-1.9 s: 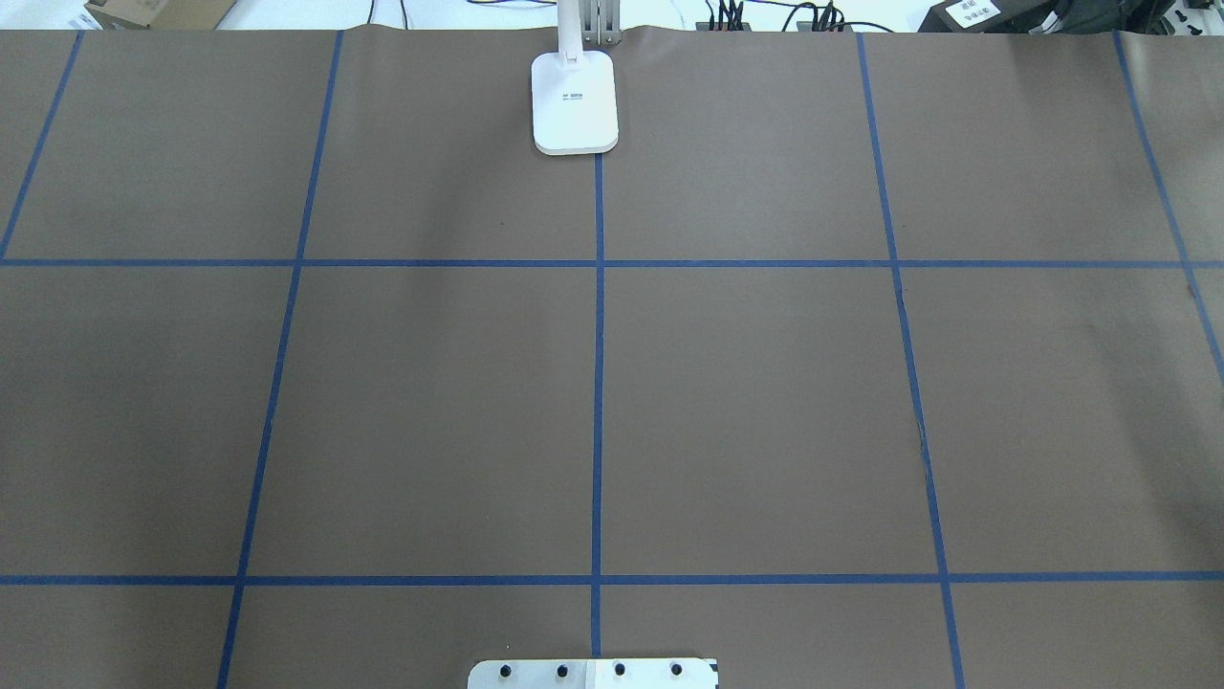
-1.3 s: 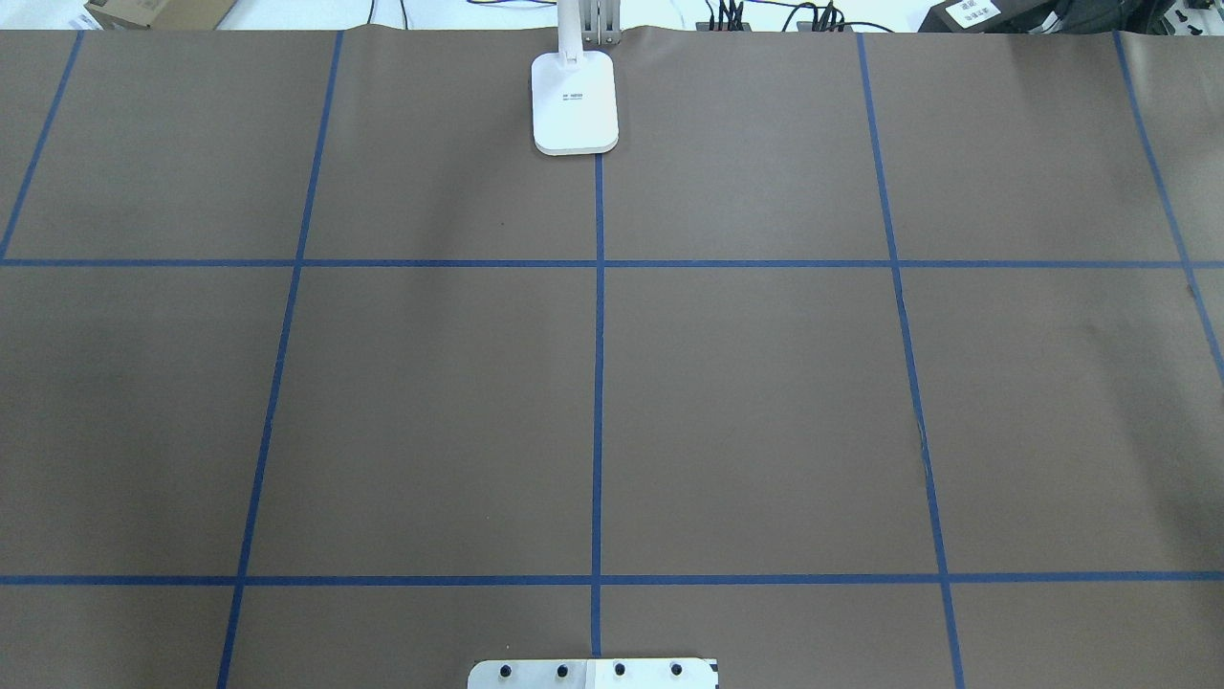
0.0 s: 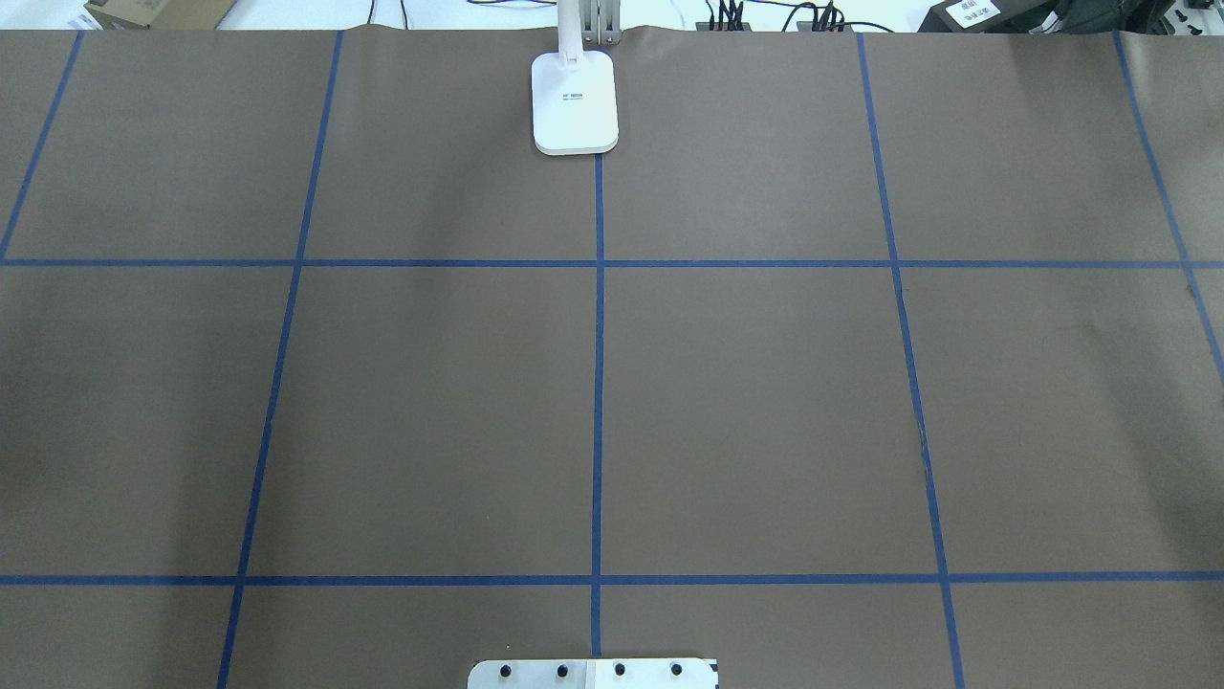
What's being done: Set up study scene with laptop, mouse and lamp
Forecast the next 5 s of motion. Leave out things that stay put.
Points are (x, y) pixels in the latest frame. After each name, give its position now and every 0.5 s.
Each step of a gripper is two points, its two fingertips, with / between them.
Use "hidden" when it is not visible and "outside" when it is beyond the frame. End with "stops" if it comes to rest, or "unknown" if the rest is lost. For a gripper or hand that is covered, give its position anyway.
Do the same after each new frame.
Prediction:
grey laptop: hidden hidden hidden (86, 311) (203, 247) (316, 296) (368, 320) (392, 321) (411, 307) (429, 289) (442, 274)
robot's left gripper: outside outside outside outside (89, 114)/(92, 109) (243, 168)/(245, 163) (309, 212)/(311, 207) (346, 200)/(348, 196) (370, 184)/(372, 180) (394, 166)/(395, 162) (403, 157)/(403, 154)

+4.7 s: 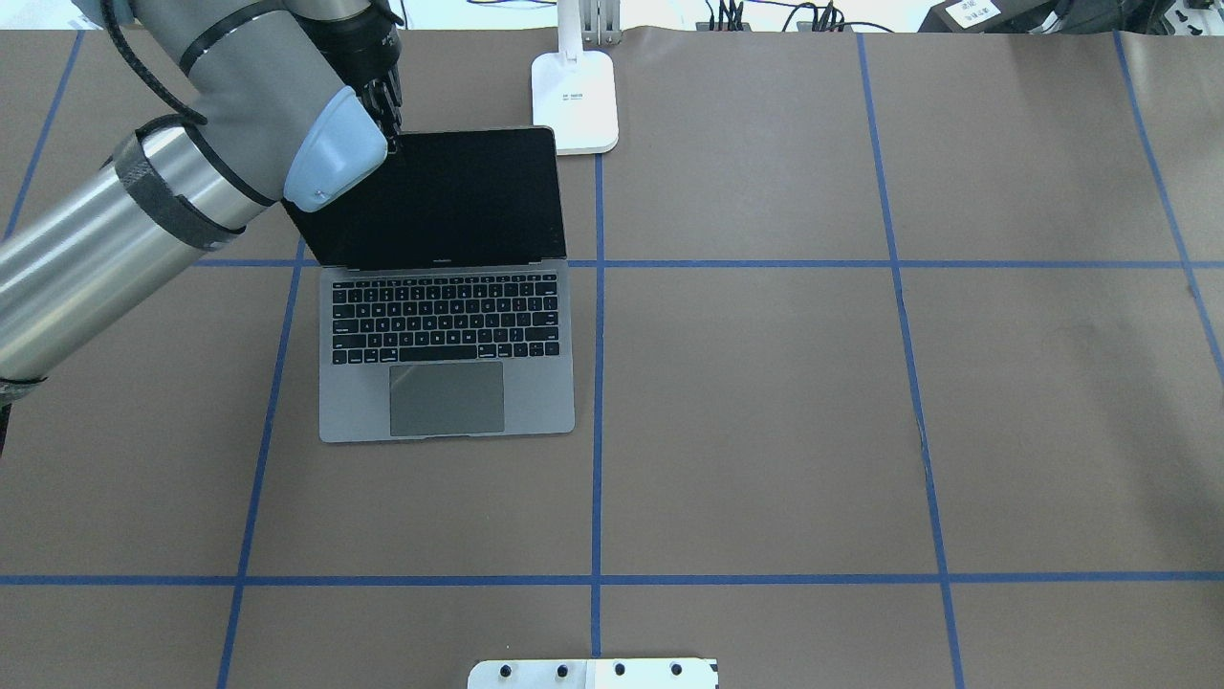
grey laptop: (436, 281) (445, 270) (450, 264) stops
robot's left gripper: (398, 161)/(399, 158) (408, 154)/(408, 150) (415, 149)/(415, 145) (418, 147)/(419, 144) (412, 160)/(418, 117) (311, 145)/(329, 69) (195, 188)/(260, 121) (149, 210)/(234, 163) (148, 209)/(238, 167) (163, 213)/(251, 172) (179, 225)/(267, 186)

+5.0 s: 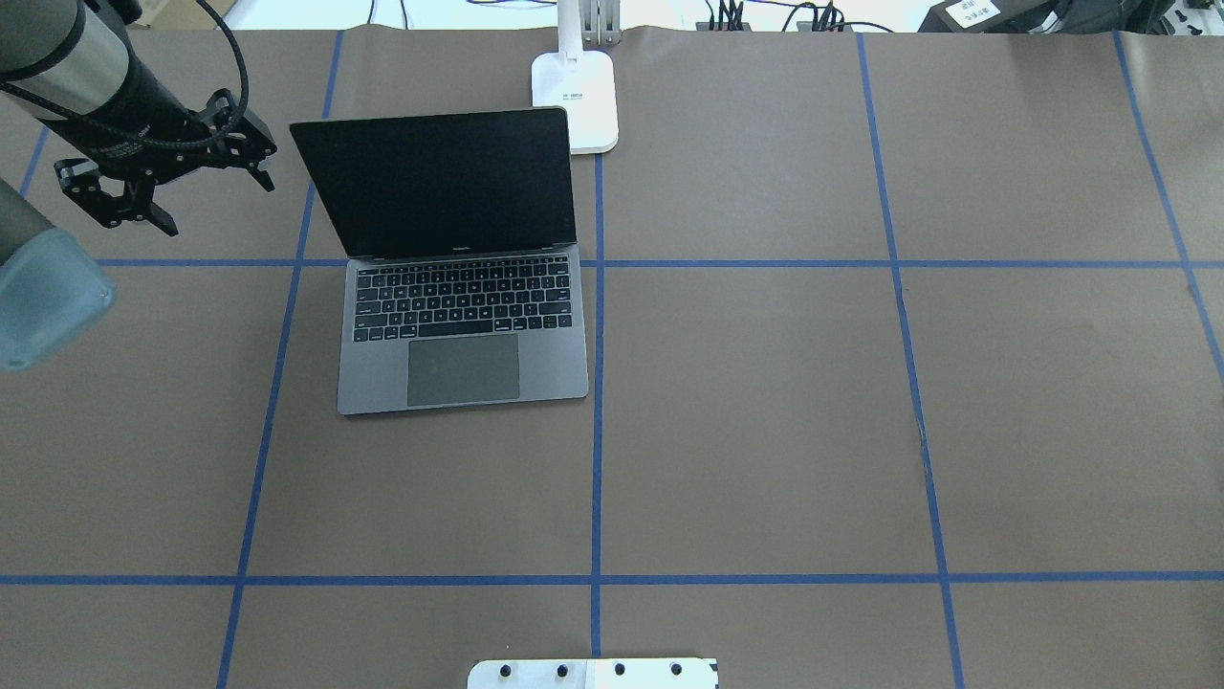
robot's left gripper: (178, 225)/(267, 186) (191, 232)/(279, 193) (202, 239)/(290, 202) (209, 248)/(297, 211) (217, 256)/(305, 220) (229, 265)/(315, 228) stops

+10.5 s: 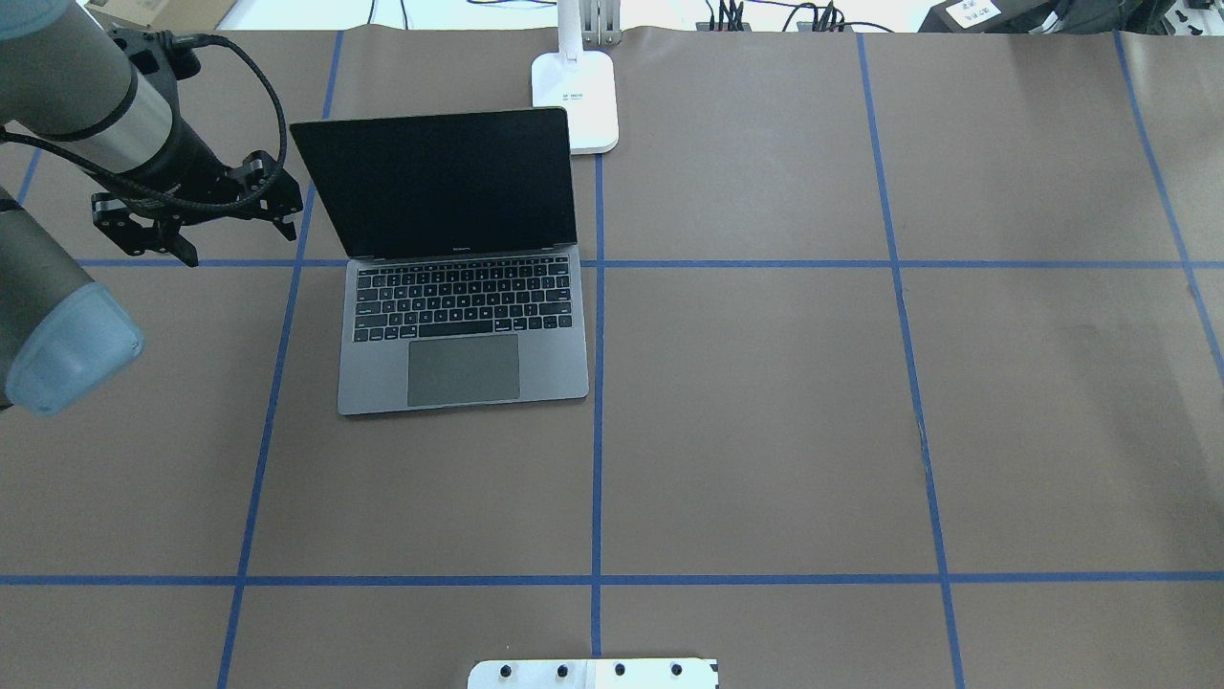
black mouse pad: hidden (1113, 362) (1045, 375) (950, 379) (876, 369) (823, 359) (784, 350) (752, 341) (726, 339) (710, 343) (700, 346)
robot's left gripper: (197, 256)/(287, 233) (94, 249)/(187, 243) (36, 250)/(131, 250) (31, 251)/(126, 251) (29, 252)/(124, 253) (31, 252)/(125, 253) (34, 251)/(126, 252) (39, 251)/(129, 251) stops
robot's right gripper: outside (1194, 331)/(1194, 331) (1059, 326)/(1060, 326) (959, 326)/(959, 326) (871, 316)/(872, 316) (795, 304)/(796, 304) (744, 295)/(745, 295) (715, 287)/(715, 287) (693, 286)/(694, 286) (675, 293)/(675, 293) (665, 293)/(666, 293)

